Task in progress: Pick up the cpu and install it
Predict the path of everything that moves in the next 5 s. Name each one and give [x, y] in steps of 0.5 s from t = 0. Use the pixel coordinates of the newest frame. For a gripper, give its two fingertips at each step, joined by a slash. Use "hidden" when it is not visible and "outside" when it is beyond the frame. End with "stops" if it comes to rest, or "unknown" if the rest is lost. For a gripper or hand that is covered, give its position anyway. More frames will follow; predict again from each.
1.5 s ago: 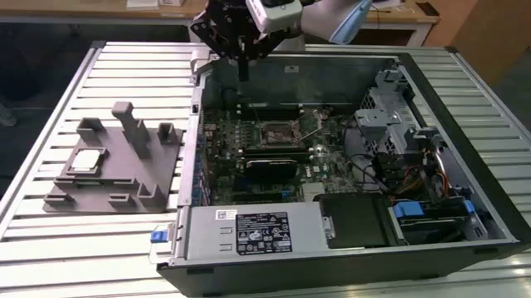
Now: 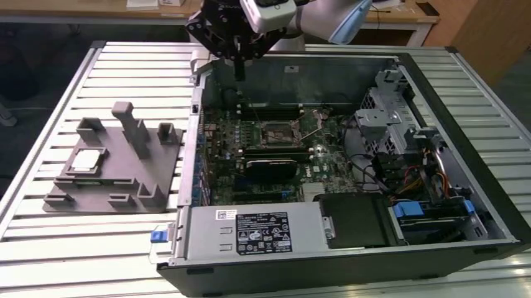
gripper: [242, 84]/[241, 84] [239, 84]/[239, 84] [237, 84]/[236, 84] [234, 84]/[234, 84] [232, 84]/[231, 84] [229, 84]/[229, 84] [227, 84]/[226, 84] [224, 84]/[223, 84] [221, 84]/[221, 84] [218, 84]/[217, 84] [214, 84]/[214, 84]

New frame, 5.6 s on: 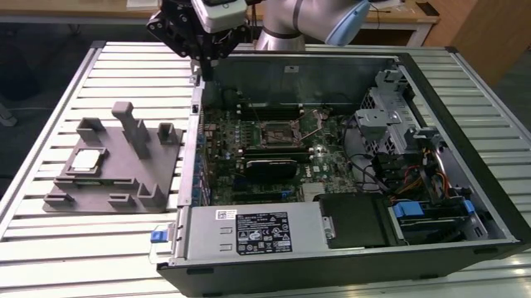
gripper: [211, 84]/[211, 84] [208, 84]/[208, 84] [206, 84]/[206, 84] [203, 84]/[203, 84] [200, 84]/[200, 84] [197, 84]/[197, 84] [194, 84]/[194, 84] [191, 84]/[190, 84] [188, 84]/[187, 84] [184, 84]/[184, 84] [181, 84]/[181, 84]

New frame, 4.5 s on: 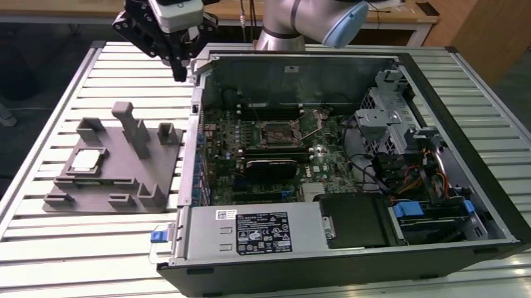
gripper: [184, 84]/[184, 84] [181, 84]/[181, 84] [178, 84]/[178, 84] [175, 84]/[175, 84] [172, 84]/[171, 84] [169, 84]/[168, 84] [166, 84]/[165, 84] [163, 84]/[162, 84] [158, 84]/[157, 84] [152, 85]/[152, 85] [147, 85]/[146, 85]

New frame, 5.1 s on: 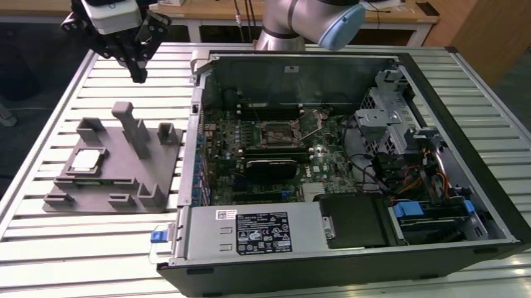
gripper: [146, 85]/[145, 85] [140, 85]/[140, 85] [135, 86]/[135, 86] [131, 86]/[131, 86] [127, 86]/[127, 86] [124, 87]/[123, 87] [120, 87]/[120, 87] [117, 88]/[116, 88] [113, 89]/[112, 89] [109, 91]/[109, 91] [106, 93]/[106, 93]

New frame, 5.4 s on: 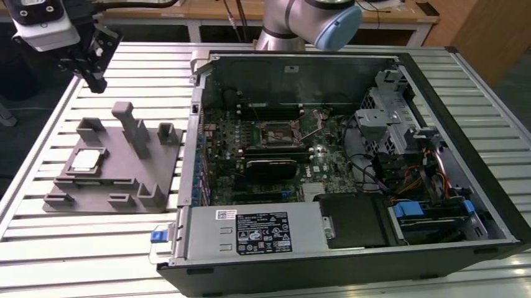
gripper: [105, 94]/[104, 94] [103, 96]/[102, 96] [100, 98]/[100, 98] [98, 99]/[98, 99] [96, 100]/[96, 100] [95, 101]/[94, 101] [93, 102]/[93, 102] [91, 103]/[91, 103] [90, 104]/[89, 104] stops

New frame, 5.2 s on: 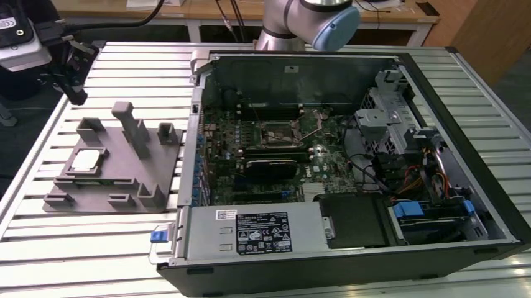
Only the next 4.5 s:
gripper: [85, 105]/[85, 105] [84, 106]/[83, 106] [82, 107]/[82, 107] [80, 107]/[80, 107] [79, 108]/[78, 108] [77, 110]/[77, 109] [77, 112]/[76, 112] [77, 115]/[76, 115] [77, 118]/[77, 118] [77, 120]/[76, 120]

